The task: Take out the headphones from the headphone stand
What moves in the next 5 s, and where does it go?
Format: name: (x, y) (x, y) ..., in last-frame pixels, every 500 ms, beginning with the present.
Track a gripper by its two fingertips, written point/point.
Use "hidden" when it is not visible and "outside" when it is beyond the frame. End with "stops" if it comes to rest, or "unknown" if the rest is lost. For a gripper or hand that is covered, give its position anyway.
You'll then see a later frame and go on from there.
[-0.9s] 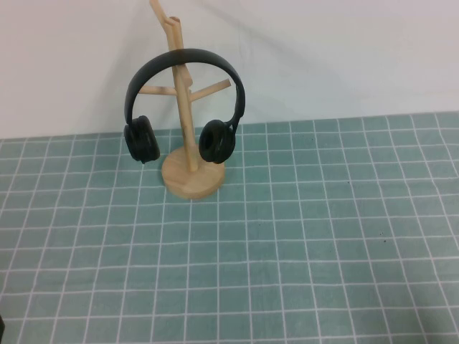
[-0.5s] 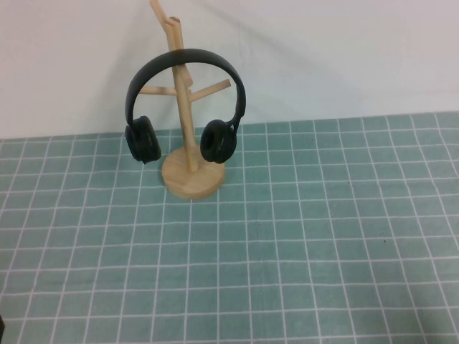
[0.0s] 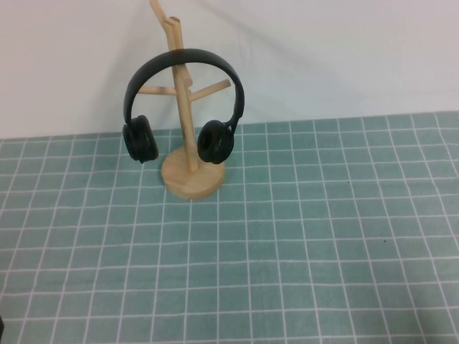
black headphones: (184, 106) (186, 106) (184, 106) (184, 106) (186, 106) (184, 106) (181, 107) (177, 108) (191, 146) (217, 208) (233, 257)
black robot gripper: outside outside outside (76, 188)/(54, 168) (130, 167)/(120, 137) (155, 153)/(157, 113) (161, 137)/(161, 95) (165, 120)/(159, 77) (178, 141)/(164, 100) (196, 186)/(173, 149) (210, 224)/(183, 195)

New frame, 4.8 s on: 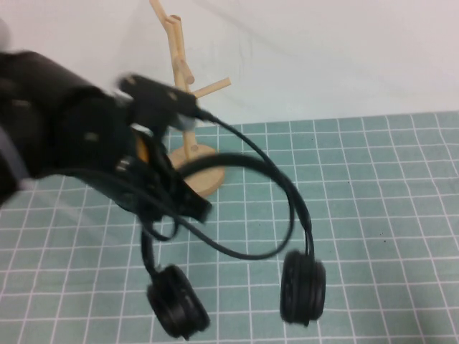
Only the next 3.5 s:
black headphones: (233, 246) (232, 273) (231, 300) (230, 317) stops
black robot gripper: (207, 214)/(179, 179) (215, 239)/(189, 219) (223, 264)/(199, 259) (224, 276)/(202, 271) (212, 268)/(196, 243) (201, 259)/(189, 215) (95, 311)/(78, 234) outside

